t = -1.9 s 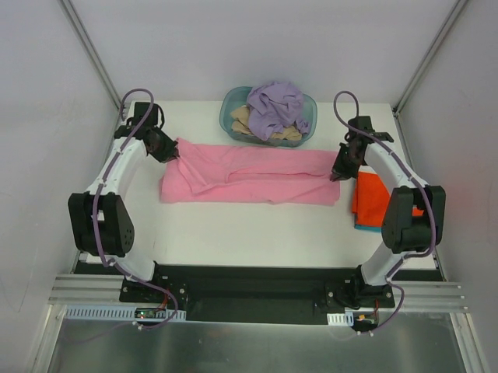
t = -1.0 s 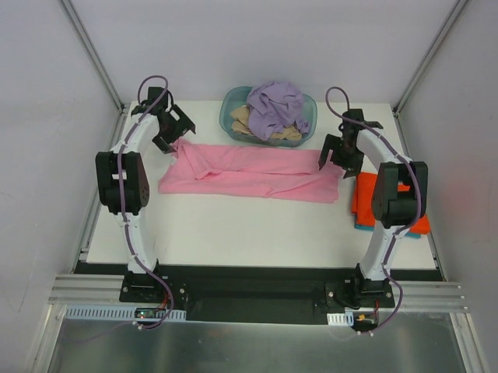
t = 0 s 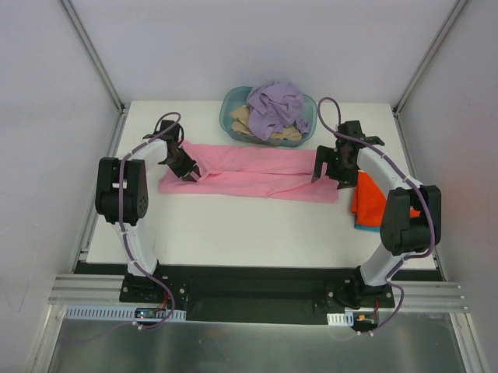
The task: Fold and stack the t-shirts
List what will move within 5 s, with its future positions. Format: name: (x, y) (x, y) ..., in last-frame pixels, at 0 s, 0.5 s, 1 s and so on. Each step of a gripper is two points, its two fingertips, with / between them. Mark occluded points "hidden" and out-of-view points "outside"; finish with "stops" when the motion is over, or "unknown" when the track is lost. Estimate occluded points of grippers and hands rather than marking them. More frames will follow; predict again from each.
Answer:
robot's left gripper: (196, 179)/(200, 176) (200, 178)/(200, 177) (202, 165)/(203, 165) (212, 149)/(212, 149) (222, 143)/(229, 140) (211, 151)/(230, 144) (198, 161)/(219, 152) (201, 143)/(221, 135) (202, 134)/(222, 126) (187, 124)/(210, 117) (191, 167)/(212, 155)
robot's right gripper: (313, 181)/(338, 187) (314, 181)/(338, 187) (315, 180)/(339, 186) (316, 181)/(341, 186) (317, 180)/(342, 186) (318, 180)/(343, 186) (318, 181)/(343, 186) (318, 181)/(343, 186) (319, 180)/(344, 185) (304, 167)/(328, 168) (294, 172)/(317, 173)

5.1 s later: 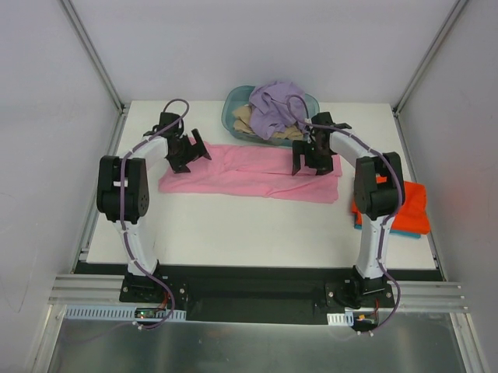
pink t-shirt: (249, 172) (236, 182) (226, 180) (226, 178) (226, 177) (226, 177) (226, 177) (226, 177) (225, 178) (222, 180) (220, 181)
robot's left gripper: (190, 169)/(210, 157) (182, 150)/(199, 136) (202, 119)/(215, 106) (206, 111)/(220, 97) (199, 163)/(221, 153) (211, 243)/(230, 237) (216, 239)/(228, 235) (216, 243)/(220, 242) (215, 243)/(216, 243) (209, 247)/(210, 246) (208, 251)/(209, 251)
robot's right gripper: (294, 175)/(316, 176) (265, 226)/(286, 221) (247, 223)/(266, 213) (251, 223)/(270, 212) (267, 224)/(289, 216) (274, 229)/(298, 224) (276, 232)/(300, 225) (273, 234)/(296, 228) (266, 231)/(281, 229) (258, 238)/(266, 238) (263, 240)/(264, 240)

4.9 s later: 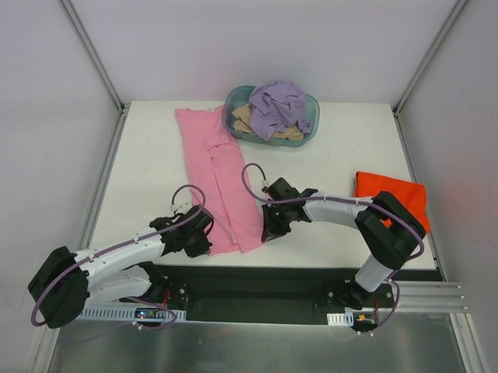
pink t-shirt: (220, 181) (218, 183) (222, 193) (219, 185) (217, 176) (216, 170) (216, 170) (216, 170) (216, 170) (216, 176) (218, 195)
robot's left gripper: (208, 250)/(209, 250) (207, 254)/(208, 253) (214, 266)/(214, 265) (213, 239)/(214, 239) (198, 196)/(199, 195) (194, 175)/(195, 175) (195, 175)/(197, 174) (185, 171)/(208, 159) (202, 192)/(222, 179) (203, 205)/(221, 192) (204, 217)/(223, 206)
robot's right gripper: (263, 240)/(264, 240) (264, 244)/(264, 244) (272, 260)/(273, 260) (257, 225)/(257, 225) (247, 182)/(247, 182) (237, 166)/(238, 166) (234, 166)/(236, 166) (230, 170)/(251, 167) (227, 188)/(245, 186) (233, 206)/(250, 203) (246, 225)/(265, 216)

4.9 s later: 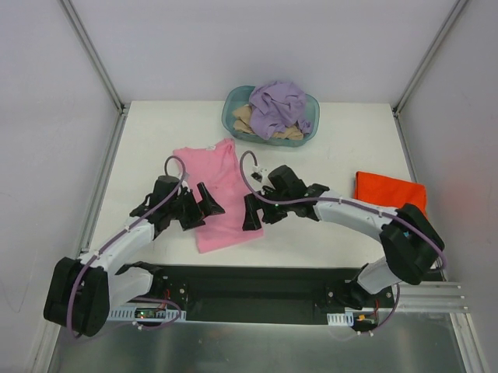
pink t-shirt: (218, 195) (218, 195) (218, 195) (218, 195) (218, 195) (218, 195) (226, 202) (240, 213) (243, 208) (242, 202) (244, 198)
robot's left gripper: (205, 221)/(223, 210) (202, 206)/(224, 195) (195, 203)/(217, 193) (192, 250)/(206, 240) (196, 251)/(200, 248) (198, 248)/(199, 247) (202, 252)/(203, 251) (207, 241)/(208, 241) (204, 220)/(204, 220) (204, 190)/(204, 190) (207, 167)/(208, 167)
robot's right gripper: (244, 228)/(262, 220) (261, 229)/(282, 219) (276, 216)/(300, 208) (265, 231)/(287, 223) (257, 232)/(279, 228) (254, 231)/(265, 229) (261, 240)/(261, 240) (270, 253)/(270, 253) (275, 232)/(275, 232) (274, 203)/(274, 203) (273, 180)/(273, 180)

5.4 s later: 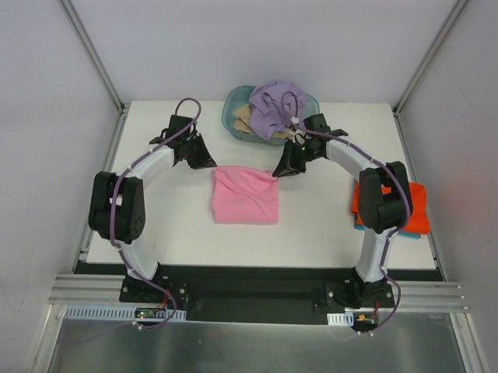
pink t-shirt: (245, 195) (245, 194) (244, 194) (244, 194) (243, 194) (242, 194) (242, 194) (240, 194) (238, 195) (236, 195) (261, 198)
robot's left gripper: (215, 164)/(215, 163) (210, 163)/(221, 157) (221, 166)/(240, 158) (222, 175)/(239, 166) (216, 161)/(236, 151) (214, 219)/(236, 210) (211, 223)/(233, 213) (188, 192)/(212, 182) (186, 195)/(210, 184) stops
robot's right gripper: (274, 175)/(275, 176) (269, 170)/(286, 178) (249, 193)/(266, 194) (246, 208)/(263, 210) (251, 189)/(269, 185) (264, 184)/(284, 185) (300, 175)/(326, 178) (274, 189)/(298, 190) (264, 195)/(279, 196) (257, 195)/(264, 195) (261, 200)/(262, 200)

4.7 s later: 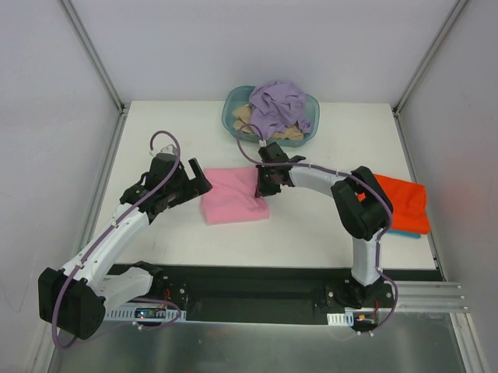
pink t-shirt: (235, 195) (277, 200) (319, 205) (350, 195) (369, 181) (378, 186) (382, 195) (389, 200) stops
robot's left gripper: (186, 196)/(210, 185) (183, 194)/(208, 184) (182, 193)/(207, 185) (181, 195)/(207, 187) (181, 196)/(206, 189) (179, 195)/(205, 188) (178, 196)/(204, 188) (178, 196)/(204, 189) (179, 196)/(205, 189) (175, 197)/(199, 187) (175, 200)/(199, 190)
robot's right gripper: (257, 196)/(258, 196) (280, 201)/(280, 201) (341, 198)/(341, 198) (368, 186)/(368, 186) (382, 171)/(382, 171) (392, 172)/(392, 172) (410, 187)/(410, 187) (413, 197)/(434, 196) (385, 184)/(416, 191) (363, 182)/(391, 191) (401, 194)/(421, 215)

